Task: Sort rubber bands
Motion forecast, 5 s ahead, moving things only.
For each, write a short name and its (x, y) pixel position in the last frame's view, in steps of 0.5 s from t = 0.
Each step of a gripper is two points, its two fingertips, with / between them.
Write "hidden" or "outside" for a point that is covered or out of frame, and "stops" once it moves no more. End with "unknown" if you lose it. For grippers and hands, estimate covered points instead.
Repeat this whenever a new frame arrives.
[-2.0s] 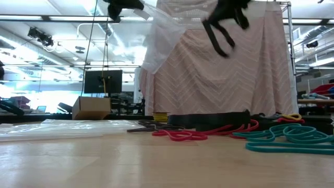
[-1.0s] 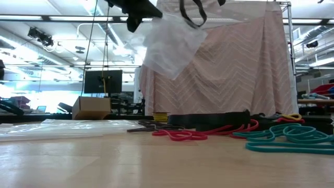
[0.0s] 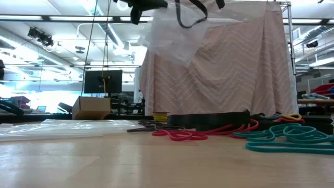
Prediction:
clear plastic zip bag: (175, 33) (174, 36) (175, 37) (170, 34) (167, 30) (163, 26) (162, 26) (161, 27) (165, 35) (157, 34) (140, 25)
black rubber band: (191, 10) (191, 15) (193, 21) (188, 27) (179, 29) (169, 30) (164, 31) (161, 34) (168, 42) (164, 42) (151, 34)
robot's left gripper: (168, 6)/(168, 6) (167, 9)/(167, 9) (167, 13)/(167, 13) (173, 8)/(173, 8) (173, 6)/(173, 6) (175, 9)/(175, 9) (184, 14)/(184, 14) (182, 15)/(182, 15) (166, 13)/(166, 13) (159, 21)/(159, 21) outside
robot's right gripper: outside (193, 12)/(193, 12) (195, 7)/(195, 7) (188, 13)/(188, 13) (180, 19)/(180, 19) (166, 8)/(166, 18) (164, 6)/(165, 22) (167, 12)/(168, 25) (168, 14)/(169, 26) (181, 6)/(181, 18) (217, 50)/(219, 58)

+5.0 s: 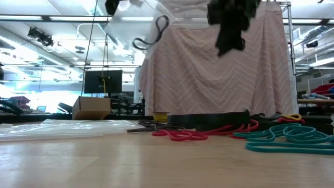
clear plastic zip bag: (140, 25) (143, 30) (147, 35) (151, 46) (155, 51) (154, 50) (160, 48) (167, 49) (180, 51) (184, 49) (183, 40)
black rubber band: (151, 34) (153, 41) (154, 47) (157, 58) (161, 63) (160, 62) (166, 59) (175, 59) (190, 60) (194, 59) (194, 53)
black rubber band: (256, 118) (256, 118) (256, 118) (256, 118) (256, 118) (256, 118) (231, 80) (212, 37) (208, 11) (202, 12) (199, 21)
robot's left gripper: outside (138, 2)/(138, 2) (141, 7)/(141, 7) (149, 20)/(149, 20) (153, 23)/(153, 23) (153, 23)/(153, 23) (154, 22)/(154, 22) (164, 22)/(164, 22) (180, 21)/(180, 21) (180, 22)/(180, 22) (182, 12)/(182, 12)
robot's right gripper: (217, 50)/(219, 58) (242, 107)/(246, 113) (251, 124)/(255, 127) (215, 89)/(215, 89) (239, 93)/(239, 94) (237, 128)/(240, 131) (221, 98)/(221, 98) (212, 20)/(212, 20) outside outside (199, 8)/(199, 8)

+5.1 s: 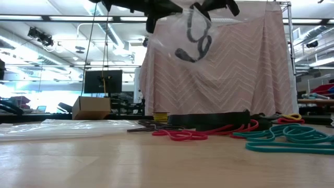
clear plastic zip bag: (183, 38) (188, 35) (185, 39) (187, 41) (177, 32) (177, 40) (175, 45) (163, 40) (150, 35) (145, 34) (146, 38)
black rubber band: (195, 51) (197, 45) (187, 51) (192, 52) (174, 47) (178, 55) (179, 60) (166, 56) (153, 51) (147, 51) (149, 54)
black rubber band: (198, 23) (202, 30) (192, 34) (192, 38) (172, 37) (175, 44) (174, 50) (160, 45) (147, 40) (141, 39) (143, 43)
robot's left gripper: (182, 11)/(182, 11) (183, 8)/(183, 8) (180, 16)/(180, 16) (181, 15)/(181, 15) (182, 8)/(182, 8) (179, 17)/(179, 17) (167, 21)/(167, 21) (144, 8)/(144, 8) (142, 9)/(142, 9) (142, 10)/(142, 10) (142, 12)/(142, 12)
robot's right gripper: (200, 12)/(200, 12) (199, 17)/(199, 17) (192, 16)/(192, 16) (196, 18)/(196, 18) (182, 25)/(182, 27) (188, 5)/(188, 20) outside/(200, 7) (229, 50)/(229, 57) (243, 109)/(246, 115) (259, 128)/(260, 129) (238, 84)/(238, 84)

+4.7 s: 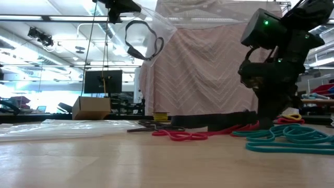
clear plastic zip bag: (145, 35) (147, 40) (150, 43) (151, 42) (154, 42) (160, 41) (176, 48) (178, 46) (181, 43) (180, 38) (173, 33)
black rubber band: (147, 51) (150, 55) (152, 58) (152, 57) (156, 56) (163, 55) (179, 64) (181, 61) (182, 59) (181, 56) (172, 52)
black rubber band: (141, 40) (144, 45) (146, 47) (147, 46) (151, 46) (157, 45) (172, 54) (174, 51) (176, 49) (175, 45) (166, 39)
black rubber band: (240, 125) (239, 125) (239, 125) (237, 125) (235, 97) (235, 50) (224, 15) (214, 18) (205, 22) (201, 23) (193, 23)
red rubber band: (233, 130) (233, 130) (233, 130) (233, 130) (236, 130) (241, 131) stops
robot's left gripper: (141, 11)/(141, 11) (145, 16)/(145, 16) (148, 17)/(148, 17) (148, 16)/(148, 16) (148, 16)/(148, 16) (156, 16)/(156, 16) (171, 22)/(171, 22) (175, 22)/(175, 22) (177, 17)/(177, 17) (178, 11)/(178, 11) (178, 8)/(178, 8)
robot's right gripper: (256, 125)/(256, 125) (236, 69)/(236, 69) (247, 103)/(250, 108) (247, 127)/(251, 130) (240, 104)/(240, 104) (224, 32)/(224, 32) outside (202, 1)/(202, 1) (198, 8)/(198, 8) (195, 14)/(195, 14) (180, 23)/(180, 23)

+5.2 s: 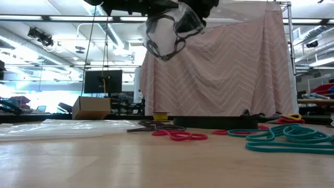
clear plastic zip bag: (170, 31) (169, 27) (168, 23) (164, 9) (171, 19) (178, 18) (177, 20) (172, 30) (166, 40) (176, 49) (148, 14)
black rubber band: (167, 51) (166, 44) (165, 37) (163, 15) (172, 33) (183, 33) (182, 35) (173, 47) (164, 58) (179, 68) (152, 30)
black rubber band: (162, 37) (161, 32) (160, 28) (158, 11) (165, 25) (174, 26) (173, 29) (165, 41) (157, 53) (166, 60) (141, 23)
black rubber band: (187, 23) (184, 21) (180, 19) hidden (184, 23) (186, 17) (183, 21) (175, 35) (166, 48) (177, 58) (152, 23)
robot's left gripper: (178, 6)/(178, 6) outside outside (174, 1)/(174, 1) (174, 1)/(174, 1) (173, 1)/(173, 1) (174, 1)/(174, 1) (172, 16)/(172, 16) (172, 22)/(172, 22) (170, 27)/(170, 27) outside
robot's right gripper: (179, 32)/(179, 32) (169, 3)/(169, 3) (171, 10)/(171, 10) (171, 23)/(171, 23) (169, 17)/(169, 18) outside/(172, 5) outside/(178, 2) (179, 6)/(179, 12) (162, 22)/(163, 30) (189, 5)/(190, 14) (203, 13)/(203, 21)

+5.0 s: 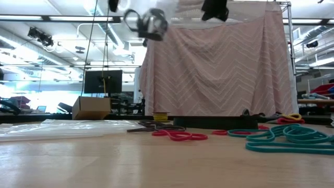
clear plastic zip bag: (148, 14) (144, 18) (140, 21) (136, 25) (151, 38) (167, 52) (172, 51) (174, 46) (175, 40) (177, 39) (178, 36)
black rubber band: (152, 30) (147, 34) (142, 37) (137, 41) (151, 56) (165, 72) (170, 72) (173, 68) (175, 61) (175, 60) (176, 58)
black rubber band: (141, 23) (136, 26) (131, 29) (126, 32) (139, 47) (153, 61) (158, 62) (161, 59) (161, 51) (162, 52) (161, 49)
black rubber band: (152, 23) (147, 27) (142, 31) (137, 35) (151, 50) (166, 64) (171, 64) (174, 61) (176, 53) (177, 52) (177, 49)
wide black rubber band: (216, 123) (216, 120) (216, 117) (216, 114) (209, 65) (202, 17) (201, 6) (201, 5) (201, 10) (196, 3) (195, 1)
robot's left gripper: outside outside outside outside (146, 18)/(146, 18) (160, 28)/(160, 28) (167, 20)/(167, 20) (167, 19)/(167, 19) (169, 9)/(169, 9) stops
robot's right gripper: (203, 13)/(203, 21) (206, 85)/(208, 90) (221, 132)/(222, 134) (218, 101)/(218, 102) (208, 36)/(208, 36) outside outside outside (194, 4)/(194, 4) outside outside

